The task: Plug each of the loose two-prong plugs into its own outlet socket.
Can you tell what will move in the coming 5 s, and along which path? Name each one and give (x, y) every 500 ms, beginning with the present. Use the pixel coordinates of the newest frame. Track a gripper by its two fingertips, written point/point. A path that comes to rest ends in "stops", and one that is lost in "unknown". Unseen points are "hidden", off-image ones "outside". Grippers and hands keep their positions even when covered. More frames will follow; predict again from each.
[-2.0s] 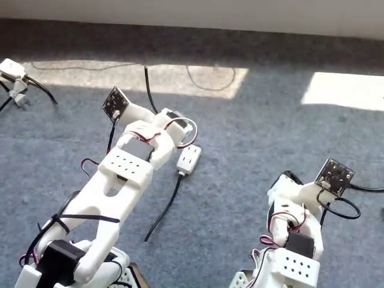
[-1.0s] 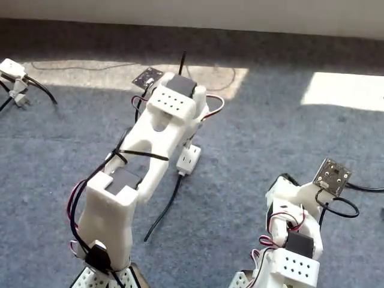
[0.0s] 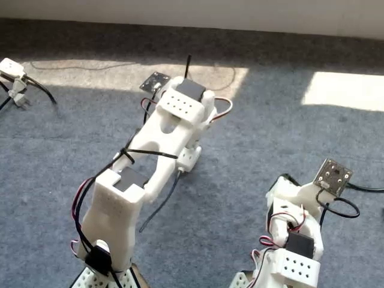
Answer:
white outlet socket with black cord: (188, 158) (186, 161) (183, 166) (183, 166) (182, 165) (180, 166) (179, 166) (179, 166) (180, 168) (179, 133) (180, 61)
white two-prong plug with black cord: (187, 137) (187, 140) (184, 149) (184, 150) (185, 151) (185, 152) (185, 153) (185, 153) (188, 154) (186, 123) (182, 49)
left gripper: (182, 143)/(194, 140) (182, 145)/(193, 142) (179, 152)/(191, 149) (179, 153)/(191, 150) (179, 153)/(195, 150) (177, 151)/(202, 149) (172, 142)/(201, 148) (154, 158)/(178, 172) (169, 176)/(189, 188) (171, 134)/(185, 140) (166, 60)/(185, 62)

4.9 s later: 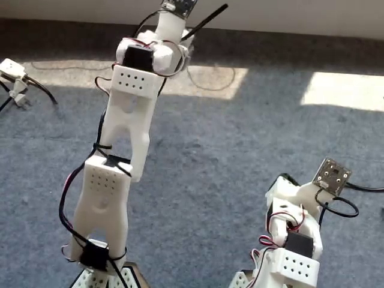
white outlet socket with black cord: (179, 61) (187, 59) stops
white two-prong plug with black cord: (179, 49) (194, 46) stops
white outlet socket with black cord: (13, 70) (13, 70) (13, 70) (13, 70) (13, 70) (13, 70) (13, 70) (12, 71) (8, 77) (7, 82) (8, 88)
white two-prong plug with black cord: (19, 99) (19, 99) (19, 99) hidden hidden hidden hidden hidden hidden hidden (16, 113)
white two-prong plug with black cord: (18, 88) (18, 88) hidden hidden hidden (18, 88) hidden hidden hidden hidden (2, 112)
left gripper: (170, 60)/(185, 64) (151, 58)/(186, 58) (59, 41)/(98, 26) (6, 44)/(35, 23) (17, 74)/(41, 65) (32, 109)/(67, 111) (30, 105)/(73, 100) (16, 73)/(51, 55) (19, 95)/(45, 88) (21, 108)/(41, 108) outside
right gripper: (282, 176)/(287, 175) (281, 172)/(286, 171) (278, 174)/(283, 173) (277, 176)/(288, 179) (278, 176)/(295, 182) (278, 176)/(295, 182) (278, 176)/(295, 182) (278, 176)/(295, 182) (275, 175)/(292, 180) stops

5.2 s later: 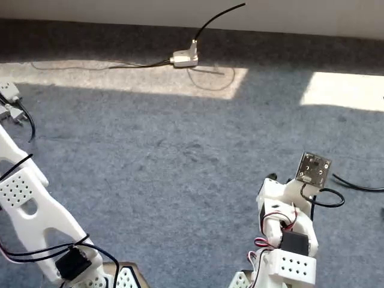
white outlet socket with black cord: (8, 91) (8, 85) (11, 79) (16, 77) (36, 75) (35, 75) (35, 76) (35, 76) (36, 79) (44, 90) (40, 102)
white two-prong plug with black cord: (16, 113) (17, 114) (17, 114) hidden (20, 109) hidden (36, 139) (63, 124) (62, 123) (51, 129) (28, 150)
white two-prong plug with black cord: (2, 112) hidden hidden hidden hidden hidden hidden hidden (23, 146) (22, 147) hidden
left gripper: outside (1, 123)/(18, 120) (8, 123)/(22, 121) (13, 119)/(27, 117) (18, 116)/(32, 114) (27, 119)/(43, 117) (26, 98)/(47, 96) (21, 92)/(65, 78) (34, 117)/(63, 109) (42, 118)/(63, 120) (28, 118)/(46, 124)

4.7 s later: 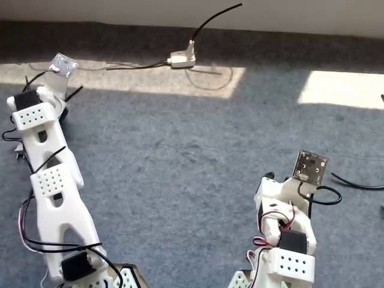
white outlet socket with black cord: (48, 96) (35, 105) (30, 109) (30, 109) (31, 109) (32, 109) (33, 110) (39, 100) (118, 73) (207, 113) (224, 135)
white two-prong plug with black cord: (44, 133) (17, 161) (7, 173) stops
white two-prong plug with black cord: (21, 148) hidden (3, 158) stops
left gripper: (41, 114)/(62, 120) (19, 120)/(36, 126) (15, 110)/(41, 118) (16, 107)/(42, 116) (20, 109)/(41, 118) (24, 109)/(45, 119) (26, 111)/(45, 120) (32, 100)/(48, 110) (110, 76)/(126, 83) (198, 115)/(212, 123) (215, 137)/(228, 145)

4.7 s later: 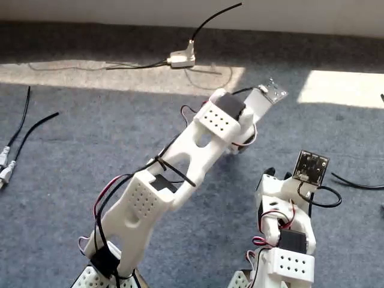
white outlet socket with black cord: (237, 143) (216, 130) (195, 118) (182, 110) (182, 110) (182, 109) (182, 109) (182, 109) (176, 108) (162, 104) (151, 101)
left gripper: (228, 144)/(241, 152) (207, 133)/(220, 140) (186, 122)/(200, 127) (161, 111)/(181, 114) (129, 99)/(164, 102) (117, 91)/(164, 97) (149, 98)/(193, 111) (126, 99)/(170, 108) (113, 96)/(158, 98) (105, 93)/(151, 89) (95, 88)/(141, 79)

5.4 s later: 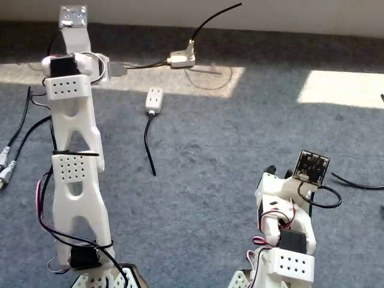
left gripper: (80, 79)/(127, 71) (3, 123)/(47, 108) (0, 165)/(32, 143) (1, 179)/(32, 159) (1, 192)/(32, 175) (5, 197)/(40, 182) (2, 196)/(34, 181) (5, 198)/(39, 186) (6, 194)/(28, 182) (7, 191)/(25, 181) (7, 188)/(20, 180)

